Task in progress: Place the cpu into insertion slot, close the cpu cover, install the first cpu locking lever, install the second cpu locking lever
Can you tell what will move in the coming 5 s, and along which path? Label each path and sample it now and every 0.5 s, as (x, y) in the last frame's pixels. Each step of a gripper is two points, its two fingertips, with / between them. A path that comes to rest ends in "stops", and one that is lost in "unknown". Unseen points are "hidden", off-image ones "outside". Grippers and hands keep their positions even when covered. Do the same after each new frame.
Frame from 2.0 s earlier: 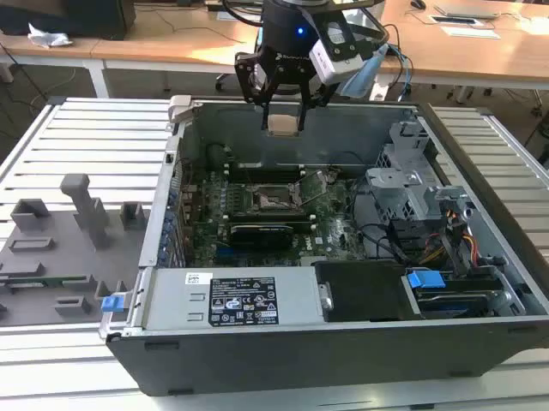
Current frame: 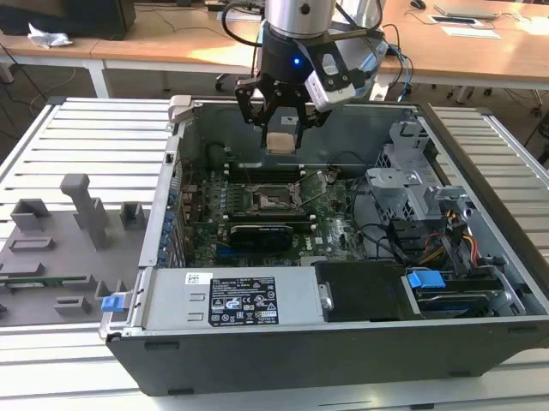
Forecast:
square silver CPU: (280, 143) (280, 149) (280, 152) (280, 154) (280, 155) (280, 157) (280, 158) (280, 159) stops
gripper: (295, 147)/(266, 146) (294, 153)/(266, 152) (294, 157)/(266, 156) (295, 159)/(267, 156) (295, 161)/(268, 157) (296, 163)/(269, 157) (296, 164)/(270, 157) (296, 166)/(271, 157) (296, 168)/(272, 157) stops

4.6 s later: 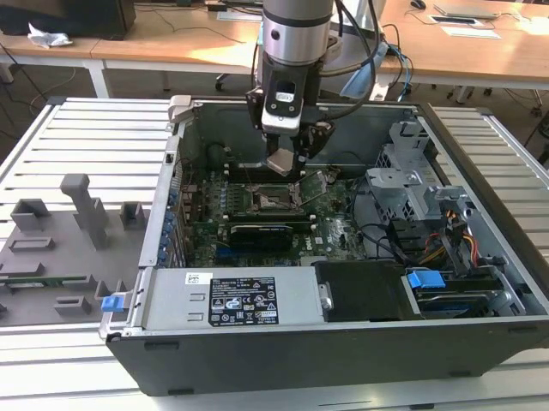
square silver CPU: (280, 162) (280, 163) (280, 164) (280, 165) (280, 167) (280, 168) (280, 169) (280, 171) (280, 172) (280, 173) (278, 177)
gripper: (296, 170)/(274, 158) (296, 172)/(276, 158) (296, 174)/(277, 159) (295, 176)/(279, 160) (294, 178)/(281, 161) (294, 180)/(282, 162) (293, 181)/(284, 163) (292, 183)/(285, 164) (290, 185)/(287, 166) (288, 187)/(287, 168) (285, 189)/(284, 170)

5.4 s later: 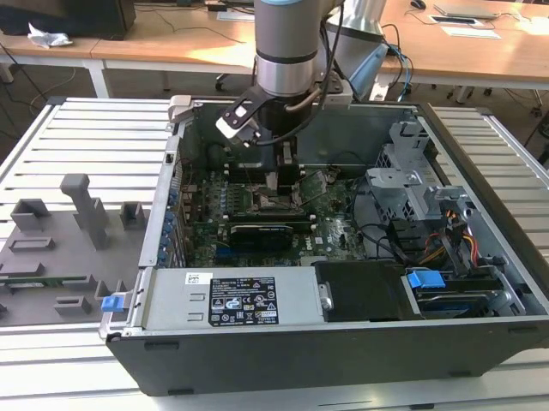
square silver CPU: (278, 181) (278, 184) (278, 188) (277, 192) (276, 193) stops
gripper: (285, 193)/(283, 175) (284, 197)/(281, 179) (283, 202)/(280, 184) (281, 205)/(278, 187) (279, 206)/(277, 188) (278, 207)/(276, 189) stops

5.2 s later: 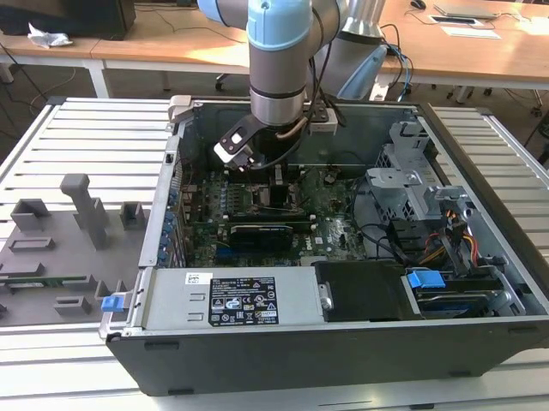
gripper: (277, 210)/(275, 192) (278, 211)/(275, 188) (278, 209)/(276, 186) (278, 207)/(276, 190) (277, 203)/(276, 195) (277, 199)/(277, 199) (277, 191)/(277, 190) (278, 184)/(278, 184) stops

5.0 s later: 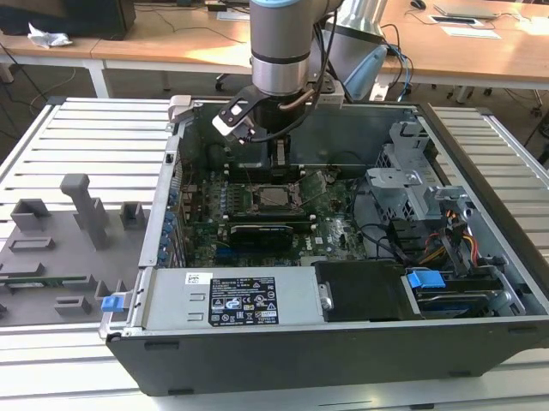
gripper: (278, 184)/(278, 184) (278, 179)/(278, 179) (279, 174)/(279, 174) (281, 174)/(281, 174) (286, 174)/(286, 173) (295, 174)/(295, 173) (306, 173)/(306, 173) (319, 173)/(319, 173) (333, 173)/(333, 173) stops

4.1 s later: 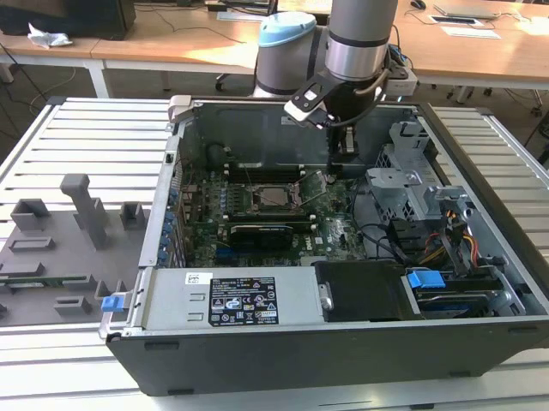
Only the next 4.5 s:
metal CPU cover frame: (311, 187) (311, 187) (311, 187) (311, 187) (311, 187) (309, 187) (305, 185) (298, 184) (289, 187) (277, 195)
gripper: (334, 173)/(334, 173) (334, 174)/(334, 173) (335, 177)/(335, 177) (334, 182)/(334, 182) (334, 184)/(334, 184) (327, 184)/(327, 184) (321, 184)/(321, 184) (312, 184)/(312, 184) (303, 184)/(303, 184) (300, 185)/(300, 184)

